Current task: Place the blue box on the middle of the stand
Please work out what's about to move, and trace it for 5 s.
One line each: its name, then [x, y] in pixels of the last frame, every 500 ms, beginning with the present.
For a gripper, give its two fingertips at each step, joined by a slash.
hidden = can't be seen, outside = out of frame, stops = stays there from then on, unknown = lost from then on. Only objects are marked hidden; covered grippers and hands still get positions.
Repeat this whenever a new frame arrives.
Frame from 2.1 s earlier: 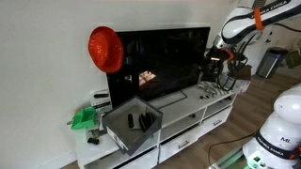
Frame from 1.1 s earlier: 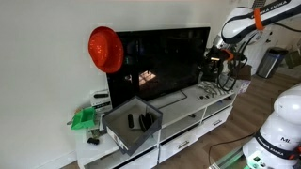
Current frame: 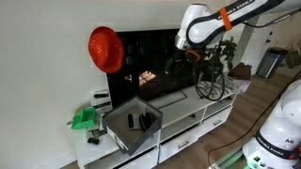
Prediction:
gripper: [175, 73]/[166, 76] [165, 81]/[157, 85] [164, 82]/[156, 87] [157, 93]/[149, 98] [156, 100]/[147, 105] [153, 103]/[143, 108] [150, 108]/[143, 111] [148, 111]/[145, 112] [147, 111]/[147, 111] [147, 110]/[147, 110] [154, 111]/[154, 111]

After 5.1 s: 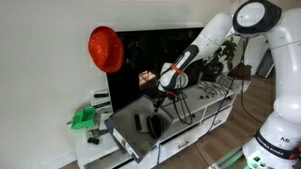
blue open box: [140, 126] [148, 124] [155, 122] [163, 119] [169, 113] [175, 107] [179, 103] [182, 101] stops
gripper: [156, 111]/[156, 111] [169, 114]/[169, 114] [172, 115]/[172, 115] [178, 112]/[178, 112] [188, 107]/[188, 107] [193, 101]/[192, 101] [195, 101]/[195, 101] [200, 97]/[199, 97] [196, 93]/[196, 93] [193, 93]/[192, 93] [194, 90]/[190, 91]

